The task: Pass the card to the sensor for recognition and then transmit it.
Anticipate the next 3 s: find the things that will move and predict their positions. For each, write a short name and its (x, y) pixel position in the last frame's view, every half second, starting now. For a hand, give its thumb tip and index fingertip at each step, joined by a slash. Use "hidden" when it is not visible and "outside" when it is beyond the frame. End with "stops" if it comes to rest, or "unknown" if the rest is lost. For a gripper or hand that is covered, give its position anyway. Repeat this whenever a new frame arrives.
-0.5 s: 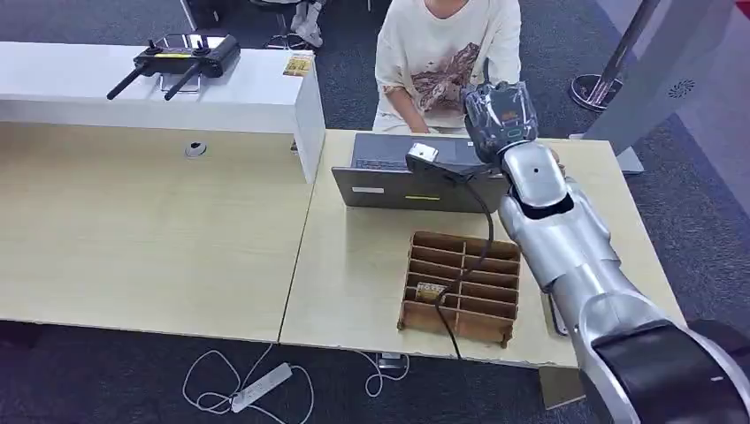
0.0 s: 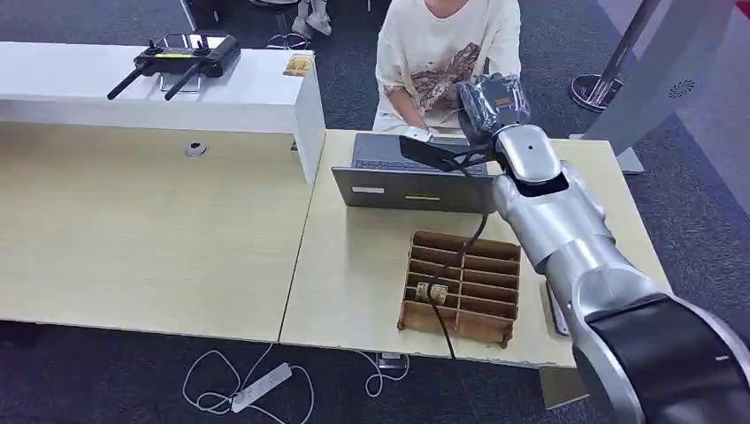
yellow printed card: hidden hidden (472, 103) (458, 104) (484, 138) (512, 149) (534, 158)
five-fingered robot hand: (486, 60)/(465, 91) (481, 76)/(466, 92) (482, 86)/(468, 90) (483, 84)/(463, 70) (480, 74)/(472, 25) (538, 119)/(553, 85) (584, 155)/(618, 134)
human hand on the right: (509, 141)/(518, 159) (491, 120)/(491, 137) (472, 110)/(450, 125) (466, 110)/(443, 125) (495, 138)/(488, 155) (520, 149)/(519, 164) (540, 157)/(545, 172)

